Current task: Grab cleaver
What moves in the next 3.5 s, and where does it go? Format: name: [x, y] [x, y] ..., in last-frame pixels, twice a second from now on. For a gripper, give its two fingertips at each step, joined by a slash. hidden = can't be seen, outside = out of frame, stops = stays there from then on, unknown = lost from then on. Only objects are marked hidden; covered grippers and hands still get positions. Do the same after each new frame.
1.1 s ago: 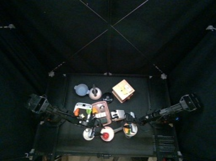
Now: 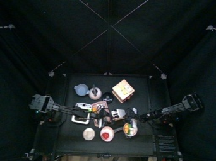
left gripper: [111, 120]/[111, 115] [117, 116]/[118, 110] [117, 115]/[117, 109] [115, 115]/[116, 110] [116, 115]/[117, 110] [116, 113]/[116, 111] stops

